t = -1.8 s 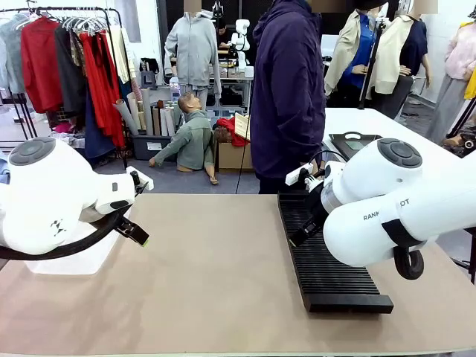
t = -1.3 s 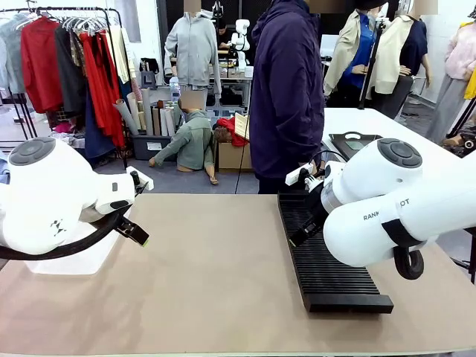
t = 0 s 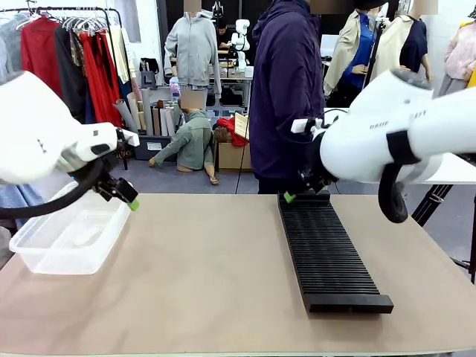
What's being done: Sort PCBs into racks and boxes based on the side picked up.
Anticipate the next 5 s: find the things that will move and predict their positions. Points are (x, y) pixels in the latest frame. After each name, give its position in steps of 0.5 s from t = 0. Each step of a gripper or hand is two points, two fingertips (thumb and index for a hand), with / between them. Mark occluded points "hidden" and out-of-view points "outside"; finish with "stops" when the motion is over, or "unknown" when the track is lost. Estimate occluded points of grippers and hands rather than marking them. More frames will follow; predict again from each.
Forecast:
black tray: hidden (366, 150) (344, 138) (305, 148) (251, 164) (224, 173) (225, 174) (226, 174) (221, 175) (216, 175) (212, 180)
green circuit board: hidden hidden (340, 149) (285, 152) (228, 167) (203, 172) (212, 163) (220, 157) (216, 164) (212, 171) (209, 179)
green circuit board: hidden hidden (341, 135) (309, 144) (264, 161) (243, 170) (244, 171) (245, 171) (241, 171) (237, 170) (233, 175)
hand on the left: outside (382, 158)/(385, 167) (332, 147)/(329, 153) (268, 148)/(260, 155) (231, 157)/(209, 165) (208, 165)/(188, 168) (213, 157)/(199, 160) (222, 149)/(209, 155) (219, 155)/(206, 161) (215, 161)/(202, 166) (213, 168)/(199, 173)
hand on the right: outside outside (341, 119)/(342, 125) (332, 134)/(326, 139) (292, 152)/(292, 159) (274, 162)/(276, 172) (275, 163)/(277, 174) (275, 161)/(278, 171) (270, 160)/(273, 170) (265, 159)/(268, 169) (261, 164)/(264, 175)
robot's left gripper: (137, 209)/(113, 199) (130, 178)/(110, 180) (96, 145)/(87, 161) (65, 140)/(64, 161) (54, 139)/(57, 161) (52, 142)/(56, 164) (53, 142)/(57, 164) (53, 142)/(57, 164) (53, 142)/(57, 164) (53, 142)/(57, 164) (58, 144)/(62, 166)
robot's right gripper: (313, 191)/(287, 197) (315, 172)/(290, 162) (346, 152)/(335, 128) (379, 159)/(383, 130) (394, 163)/(405, 134) stops

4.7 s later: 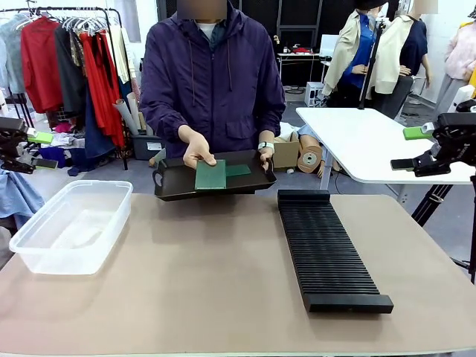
black tray: (213, 176) (211, 180) (213, 176) (216, 178) (218, 178) (221, 178) stops
green circuit board: (210, 174) (208, 178) (208, 173) (203, 177) (201, 178) (198, 180) (196, 183) (196, 184) (196, 181) stops
hand on the left: (214, 164)/(201, 168) (212, 167)/(198, 172) (213, 161)/(198, 166) (209, 165)/(194, 168) (207, 166)/(191, 170) (205, 169)/(189, 171) (203, 172)/(188, 173) (203, 173)/(188, 174) (203, 171)/(187, 172) (202, 170)/(187, 171) (192, 167)/(180, 170)
hand on the right: (263, 159)/(266, 169) (261, 165)/(264, 176) (264, 162)/(266, 173) (268, 165)/(270, 176) (271, 165)/(273, 177) (272, 166)/(274, 178) stops
robot's left gripper: (53, 142)/(57, 164) (75, 146)/(78, 168) (121, 156)/(124, 179) (152, 159)/(154, 185) (166, 160)/(168, 186) (183, 161)/(185, 188) (194, 167)/(194, 193) (197, 173)/(197, 189) (198, 180)/(198, 182) stops

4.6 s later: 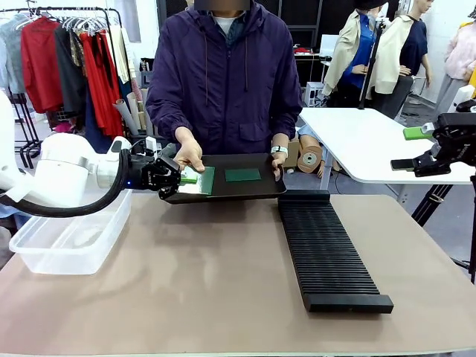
black tray: (225, 178) (224, 178) (222, 178) (218, 175) (216, 175) (215, 178) (215, 176) (221, 173) (225, 169) (222, 169) (218, 171)
green circuit board: (196, 180) (196, 180) (196, 180) (196, 180) (196, 180) (196, 180) (182, 174) (160, 168) (134, 173) (106, 183) (92, 192)
hand on the left: (202, 170)/(187, 171) (189, 167)/(178, 170) (176, 164)/(168, 170) (171, 161)/(164, 168) (167, 161)/(160, 168) (165, 164)/(158, 171) (167, 161)/(160, 169) (172, 161)/(164, 167) (174, 163)/(166, 165) (170, 164)/(162, 166) (167, 165)/(159, 168)
hand on the right: (274, 165)/(277, 177) (274, 165)/(277, 176) (273, 164)/(276, 176) (268, 163)/(270, 173) (266, 162)/(268, 173) (266, 166)/(268, 176) (268, 165)/(270, 176) (274, 164)/(276, 175) (278, 162)/(280, 173) (271, 160)/(281, 166) (254, 158)/(271, 162)
robot's left gripper: (198, 181)/(198, 182) (198, 181)/(198, 182) (198, 181)/(198, 182) (198, 181)/(198, 182) (198, 181)/(198, 182) (198, 181)/(198, 182) (187, 177)/(187, 178) (164, 167)/(163, 167) (137, 172)/(137, 173) (104, 185)/(103, 185) (92, 192)/(91, 192)

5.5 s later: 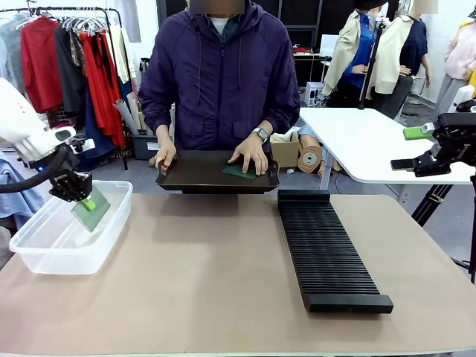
green circuit board: (91, 208) (91, 215) (91, 222) (91, 230) (88, 237) stops
green circuit board: (240, 172) (240, 171) (240, 170) (241, 169) (245, 169) (246, 170) (245, 169) (241, 163) (234, 159) (222, 159) (221, 162)
hand on the right: (230, 161)/(244, 172) (234, 163)/(247, 170) (237, 164)/(250, 169) (241, 165)/(253, 167) (243, 164)/(253, 165) (245, 162)/(253, 165) (244, 160)/(251, 163) (237, 155)/(246, 158) (229, 152)/(238, 155) (219, 151)/(228, 155) (216, 153)/(226, 156)
robot's left gripper: (92, 209)/(91, 209) (93, 223)/(93, 223) (93, 228)/(92, 228) (100, 220)/(87, 224) (97, 201)/(73, 205) (94, 196)/(70, 198) (95, 196)/(70, 198) (99, 189)/(75, 195) (109, 164)/(93, 181) (110, 139)/(103, 165) (104, 130)/(106, 160)

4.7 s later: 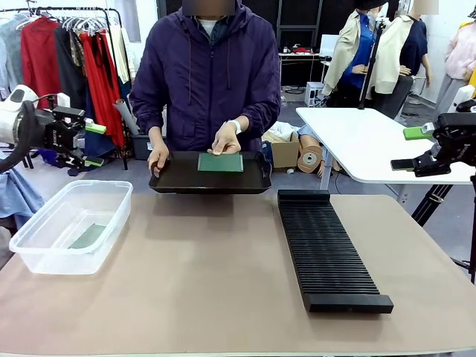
green circuit board: (221, 162) (221, 161) (222, 163) (224, 163) (227, 163) (232, 166) (236, 167) (240, 168) (244, 169) (247, 170) (248, 172)
hand on the left: (159, 167)/(150, 169) (158, 168)/(149, 170) (157, 170)/(148, 171) (158, 171)/(149, 173) (162, 172)/(152, 173) (165, 172)/(154, 173) stops
hand on the right: (216, 153)/(226, 157) (216, 152)/(226, 156) (218, 154)/(228, 157) (219, 154)/(229, 157) (222, 154)/(232, 157) (227, 157)/(237, 159) (231, 158)/(242, 160) (235, 158)/(245, 160) (238, 160)/(249, 161) (240, 161)/(250, 162) (242, 162)/(252, 164)
robot's right gripper: (392, 165)/(404, 135) (392, 165)/(404, 135) (392, 165)/(404, 135) (392, 165)/(404, 135) (382, 166)/(393, 137) (346, 175)/(351, 146) (324, 186)/(327, 160) (303, 186)/(305, 162) (287, 182)/(288, 159) (272, 179)/(273, 157) (261, 180)/(262, 159)

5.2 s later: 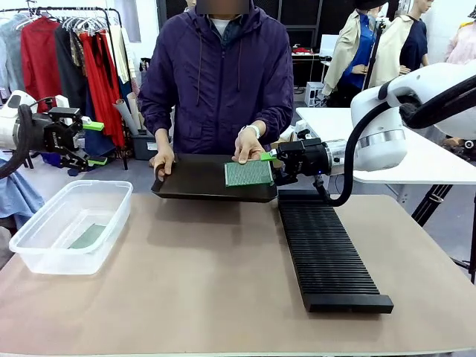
black tray: (215, 178) (216, 178) (215, 178) (213, 178) (212, 178) (211, 178) (207, 178) (204, 176) stops
hand on the left: (167, 173)/(156, 173) (168, 173)/(156, 173) (167, 173)/(156, 173) (166, 173)/(155, 173) (165, 173)/(154, 173) (164, 173)/(152, 173) (159, 172)/(148, 173) (156, 172)/(145, 172) (156, 170)/(144, 171) (155, 174)/(143, 174) (156, 170)/(144, 171)
hand on the right: (242, 163)/(252, 164) (242, 161)/(252, 164) (241, 160)/(251, 162) (240, 156)/(251, 158) (240, 156)/(251, 158) (239, 156)/(251, 158) (255, 155)/(258, 159) (266, 155)/(263, 162) (258, 158)/(261, 166) stops
robot's right gripper: (259, 179)/(260, 158) (258, 176)/(259, 156) (255, 168)/(255, 156) (253, 163)/(253, 161) stops

